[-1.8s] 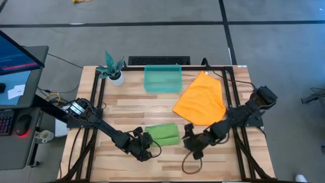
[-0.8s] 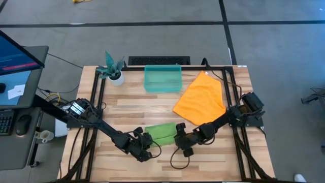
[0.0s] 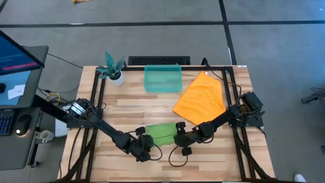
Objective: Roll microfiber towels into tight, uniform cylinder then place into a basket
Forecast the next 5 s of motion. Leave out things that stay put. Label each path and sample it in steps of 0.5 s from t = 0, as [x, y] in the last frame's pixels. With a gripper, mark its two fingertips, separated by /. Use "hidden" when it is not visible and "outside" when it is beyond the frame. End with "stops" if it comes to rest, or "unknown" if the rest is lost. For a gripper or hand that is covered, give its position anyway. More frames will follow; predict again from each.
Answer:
green microfiber towel: [162, 134] [162, 134] [162, 134] [163, 136] [165, 142] [167, 147] [168, 151] [169, 151] [169, 150] [168, 148] [168, 147]
robot's left gripper: [151, 141]/[152, 145] [153, 144]/[153, 149] [151, 141]/[151, 145] [150, 140]/[150, 144] [152, 145]/[152, 145] [152, 158]/[153, 159] [153, 161]/[153, 161] [152, 160]/[153, 161] [155, 157]/[155, 158] stops
robot's right gripper: [175, 141]/[174, 137] [175, 141]/[174, 138] [175, 141]/[174, 138] [175, 141]/[174, 138] [176, 146]/[176, 143] [183, 159]/[183, 158] [184, 156]/[184, 155] [182, 151]/[182, 151] [187, 158]/[187, 157] [184, 152]/[184, 152] [183, 151]/[184, 150]

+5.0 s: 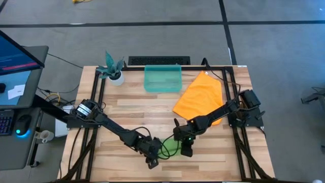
robot's left gripper: [155, 157]/[155, 159] [155, 155]/[155, 159] [156, 159]/[156, 164] [159, 161]/[159, 166] [159, 157]/[158, 161] [157, 148]/[157, 153] [156, 149]/[157, 154] [160, 151]/[160, 155] [157, 148]/[157, 152] stops

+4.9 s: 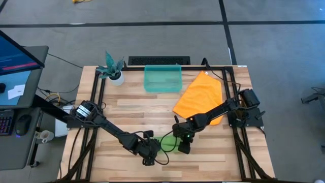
robot's right gripper: [183, 151]/[184, 148] [183, 148]/[184, 145] [187, 139]/[188, 134] [184, 150]/[183, 145] [180, 146]/[180, 145] stops

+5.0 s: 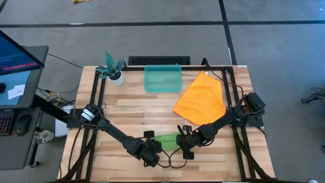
green microfiber towel: [168, 142] [169, 143] [171, 143] [170, 144] [170, 143] [170, 143] [169, 142] [171, 146] [174, 153] [174, 152] [173, 150]
robot's left gripper: [155, 144]/[155, 148] [154, 148]/[154, 149] [154, 150]/[154, 151] [155, 150]/[155, 151] [155, 150]/[155, 151] [155, 151]/[155, 151] [156, 151]/[156, 152] [156, 151]/[156, 151] [157, 159]/[157, 160] [155, 162]/[155, 162] [154, 162]/[154, 162]
robot's right gripper: [182, 146]/[182, 145] [182, 148]/[182, 145] [189, 146]/[188, 141] [186, 156]/[184, 152] [184, 155]/[181, 148] [183, 153]/[180, 145] [182, 149]/[179, 141] [182, 146]/[182, 145] [190, 162]/[190, 161] [185, 154]/[185, 154] [181, 148]/[181, 147]

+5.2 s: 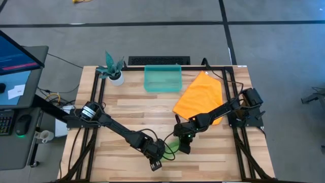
robot's left gripper: [154, 161]/[154, 162] [154, 159]/[154, 163] [147, 155]/[147, 159] [161, 151]/[161, 155] [155, 154]/[155, 158] [160, 146]/[161, 150] [159, 148]/[160, 151] [158, 154]/[158, 158] [156, 154]/[156, 157] [155, 152]/[155, 155] [154, 150]/[155, 153]

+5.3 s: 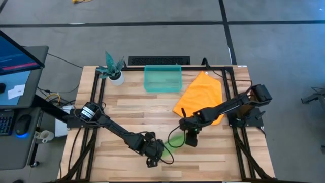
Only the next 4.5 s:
green microfiber towel: [172, 145] [172, 145] [171, 145] [170, 144] [169, 145] [169, 145] [168, 143] [167, 138] [167, 133] [167, 132]
robot's left gripper: [154, 150]/[154, 153] [154, 150]/[154, 153] [154, 150]/[154, 153] [155, 150]/[155, 153] [155, 148]/[155, 152] [164, 150]/[165, 153] [158, 148]/[158, 151] [154, 133]/[154, 136] stops
robot's right gripper: [187, 139]/[188, 136] [185, 146]/[184, 142] [180, 143]/[180, 143] [181, 142]/[181, 142] [181, 142]/[181, 142] [180, 142]/[180, 142] [178, 140]/[178, 140] [177, 134]/[177, 134] [178, 134]/[178, 134] [178, 137]/[178, 133]

